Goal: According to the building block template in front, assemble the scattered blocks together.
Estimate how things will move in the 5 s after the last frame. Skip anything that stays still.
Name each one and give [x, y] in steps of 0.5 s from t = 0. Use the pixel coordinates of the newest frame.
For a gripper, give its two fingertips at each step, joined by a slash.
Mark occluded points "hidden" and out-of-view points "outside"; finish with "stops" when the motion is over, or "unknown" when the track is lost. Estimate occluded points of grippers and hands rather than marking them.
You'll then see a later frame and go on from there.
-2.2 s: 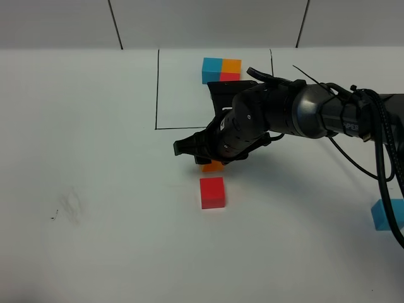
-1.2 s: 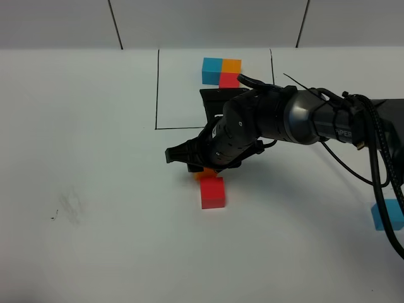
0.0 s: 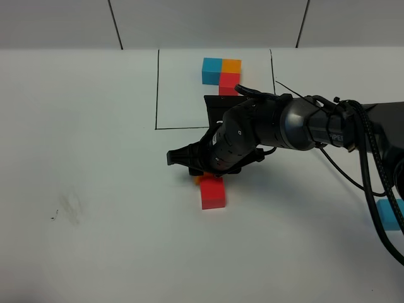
black robot gripper: [193, 173]/[218, 172] [193, 173]/[219, 172] [196, 174]/[221, 172] [197, 175]/[223, 173] [195, 178]/[221, 176] [192, 181]/[221, 178] [189, 183]/[227, 176] [186, 186]/[233, 175] [183, 183]/[236, 169] [183, 172]/[237, 157] [204, 166]/[258, 149]

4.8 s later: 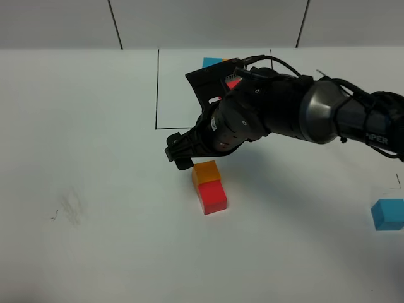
blue cube: [389, 215] [389, 215] [389, 215] [389, 215] [389, 215] [389, 215] [389, 215] [386, 215] [376, 199] [311, 157] [252, 155]
black robot gripper: [182, 166]/[237, 150] [237, 166]/[290, 147] [291, 178]/[344, 159] [324, 202]/[383, 191] [352, 217]/[403, 212] [358, 221]/[403, 216] [361, 222]/[403, 218] [368, 221]/[401, 218] [362, 208]/[392, 201] [300, 169]/[322, 150] [247, 170]/[257, 143]

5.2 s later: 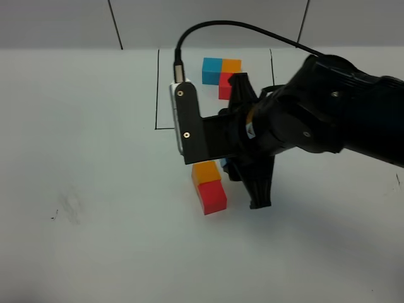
blue cube: [237, 160] [168, 177] [158, 189] [148, 201] [152, 201] [159, 195] [166, 189] [171, 185] [174, 186] [180, 183] [186, 186]
black robot gripper: [234, 177]/[240, 147] [169, 195]/[165, 163] [158, 207]/[157, 176] [146, 220]/[149, 188] [150, 220]/[153, 188] [157, 213]/[159, 183] [165, 206]/[166, 177] [170, 202]/[169, 172] [174, 204]/[173, 174] [180, 201]/[179, 171] [185, 204]/[185, 174]

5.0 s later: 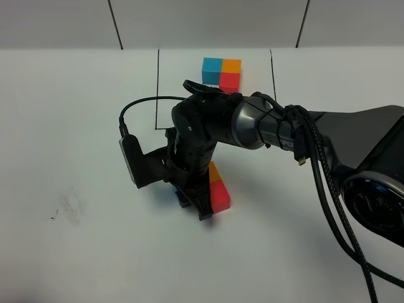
black robot gripper: [186, 205]/[185, 175] [189, 202]/[188, 172] [189, 201]/[188, 171] [187, 200]/[185, 165] [189, 210]/[182, 160] [190, 197]/[180, 145] [214, 178]/[198, 136] [262, 171]/[249, 136] [312, 165]/[311, 131] [385, 193]/[396, 153] outside

